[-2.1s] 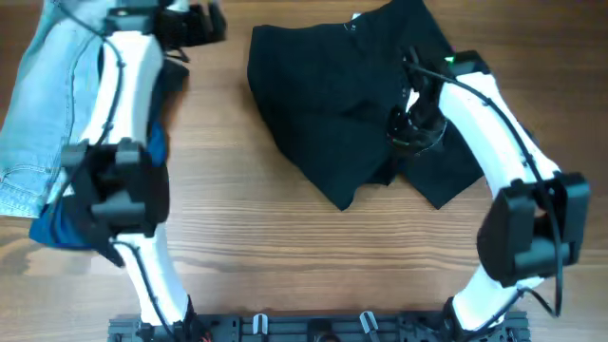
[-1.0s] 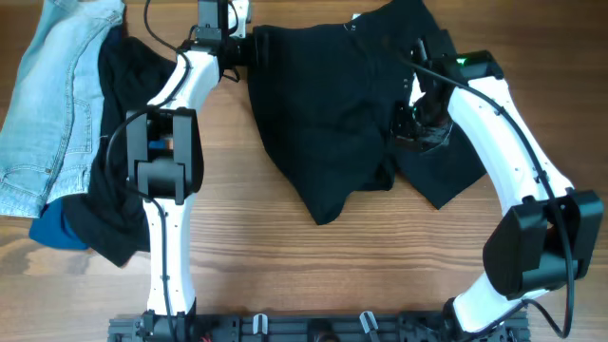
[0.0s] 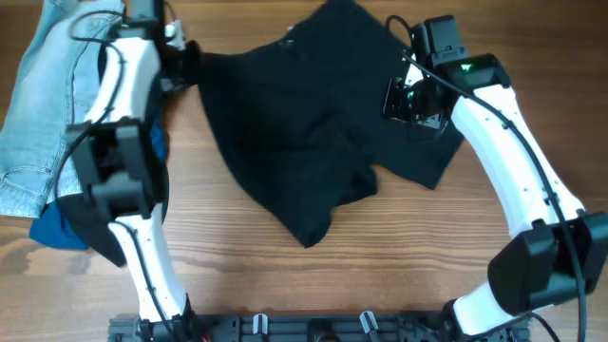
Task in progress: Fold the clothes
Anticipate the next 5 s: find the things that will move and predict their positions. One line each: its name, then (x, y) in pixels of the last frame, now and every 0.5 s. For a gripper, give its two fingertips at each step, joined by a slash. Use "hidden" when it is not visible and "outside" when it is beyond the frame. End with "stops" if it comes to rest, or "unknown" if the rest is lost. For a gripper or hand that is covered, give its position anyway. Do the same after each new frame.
black shorts: (328, 119) (318, 122) (311, 125) (324, 121) (347, 112) (356, 109) (356, 109) (356, 109) (361, 112) (367, 114) (369, 115)
robot's left gripper: (207, 77)/(207, 77) (203, 87)/(203, 86) (170, 78)/(207, 55) (127, 42)/(170, 16) (133, 39)/(176, 14) (135, 60)/(180, 39) (145, 84)/(191, 71) (148, 84)/(193, 75) (165, 91)/(206, 87) (172, 96)/(210, 94) (185, 126)/(219, 126)
robot's right gripper: (387, 111)/(391, 112) (355, 129)/(360, 130) (351, 135)/(358, 136) (357, 119)/(366, 121) (398, 81)/(416, 83) (398, 78)/(428, 88) (414, 104)/(454, 116) (398, 167)/(426, 180) (415, 171)/(426, 177) (444, 190)/(444, 190) (428, 201)/(463, 228)

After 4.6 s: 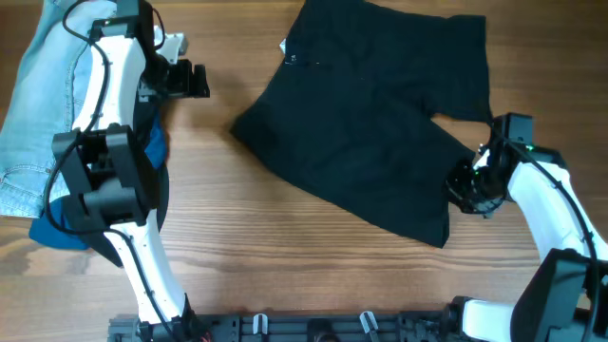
black shorts: (369, 115) (369, 115) (369, 115) (369, 115) (372, 115) (359, 116) (343, 118) (332, 120) (330, 117) (325, 108) (320, 101)
robot's left gripper: (173, 97)/(210, 94) (187, 122)/(221, 123) (206, 124)/(238, 126) (220, 120)/(249, 124) (253, 134)/(268, 137) (261, 141)/(261, 141) (231, 107)/(231, 107) (214, 114)/(214, 114) (210, 104)/(210, 104) (213, 85)/(213, 85) (206, 56)/(206, 56)
robot's right gripper: (448, 193)/(450, 195) (429, 202)/(466, 230) (415, 223)/(445, 249) (424, 215)/(447, 234) (428, 214)/(444, 227) (432, 219)/(432, 219) (440, 204)/(440, 204) (451, 183)/(451, 183) (438, 115)/(439, 115) (432, 44)/(432, 44) (425, 40)/(425, 40)

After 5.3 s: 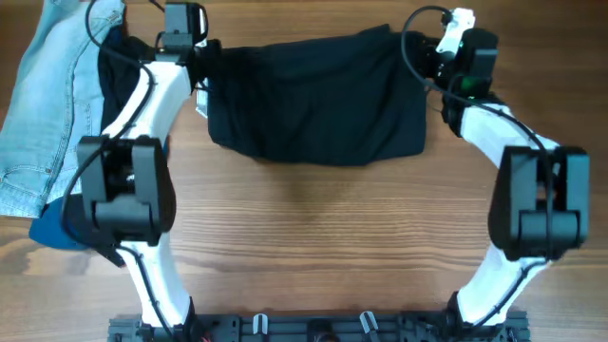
black shorts: (318, 99) (315, 99) (315, 99) (315, 99) (315, 99) (315, 99) (315, 99) (315, 99) (317, 99) (322, 100) (332, 99)
robot's left gripper: (207, 57)/(211, 57) (170, 57)/(211, 47) (176, 71)/(219, 61) (200, 91)/(242, 83) (208, 100)/(247, 92) (200, 111)/(238, 101) (198, 102)/(236, 92) (195, 87)/(232, 82) (205, 101)/(235, 96) (235, 111)/(235, 111) (243, 84)/(243, 84)
robot's right gripper: (418, 36)/(418, 36) (395, 34)/(432, 37) (397, 46)/(438, 50) (407, 68)/(444, 73) (399, 82)/(431, 83) (370, 62)/(374, 62) (375, 74)/(376, 75) (381, 80)/(382, 80) (385, 79)/(386, 79) (393, 78)/(393, 78) (395, 79)/(395, 79)

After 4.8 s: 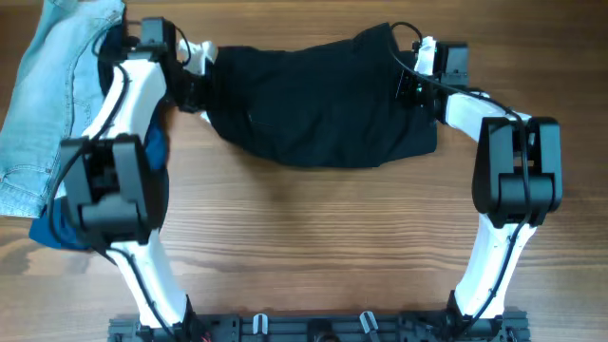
black shorts: (326, 101) (340, 97) (350, 97) (360, 98) (369, 98) (369, 98) (369, 98) (369, 98) (361, 95) (354, 92) (368, 95)
robot's left gripper: (233, 98)/(233, 98) (287, 68)/(288, 68) (343, 64)/(343, 64) (365, 71)/(366, 71) (368, 79)/(401, 89) (261, 46)/(291, 37) (280, 74)/(298, 66) (304, 86)/(317, 81) (290, 76)/(290, 76) (255, 49)/(255, 49) (365, 62)/(365, 62)

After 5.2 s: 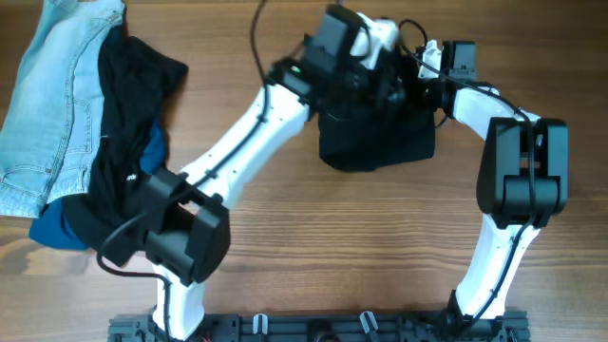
robot's left gripper: (401, 86)/(401, 86) (401, 89)/(401, 89) (421, 103)/(457, 122) (312, 21)/(351, 22) (295, 39)/(334, 40) (291, 40)/(331, 40) stops
robot's right gripper: (394, 89)/(394, 89) (470, 42)/(470, 43) (495, 31)/(495, 32) (429, 45)/(447, 45) (378, 65)/(396, 60) (387, 58)/(395, 55) (390, 63)/(390, 63) (439, 47)/(439, 47) (391, 57)/(408, 51) (381, 66)/(381, 66) (421, 62)/(423, 62)

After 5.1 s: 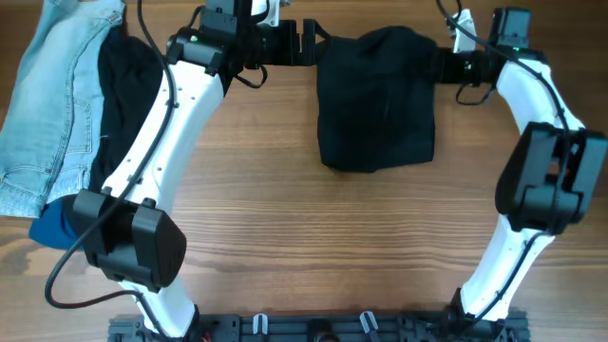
black shorts: (376, 101) (376, 101) (376, 101) (376, 101) (376, 101) (376, 101) (379, 101) (391, 100) (455, 96) (527, 100) (561, 110)
robot's left gripper: (289, 40)/(330, 41) (288, 42)/(328, 44) (255, 34)/(296, 31) (234, 36)/(275, 29) (207, 33)/(248, 25) (182, 43)/(223, 31) (183, 46)/(223, 33) (183, 46)/(223, 33) (183, 46)/(223, 33) (186, 46)/(226, 33) (192, 42)/(233, 31)
robot's right gripper: (413, 65)/(429, 66) (431, 32)/(466, 36) (366, 54)/(396, 58) (378, 65)/(398, 73) (413, 53)/(443, 69) (405, 130)/(441, 155) (407, 151)/(432, 169) (425, 143)/(425, 144) (529, 118)/(529, 118) (594, 116)/(594, 116) outside

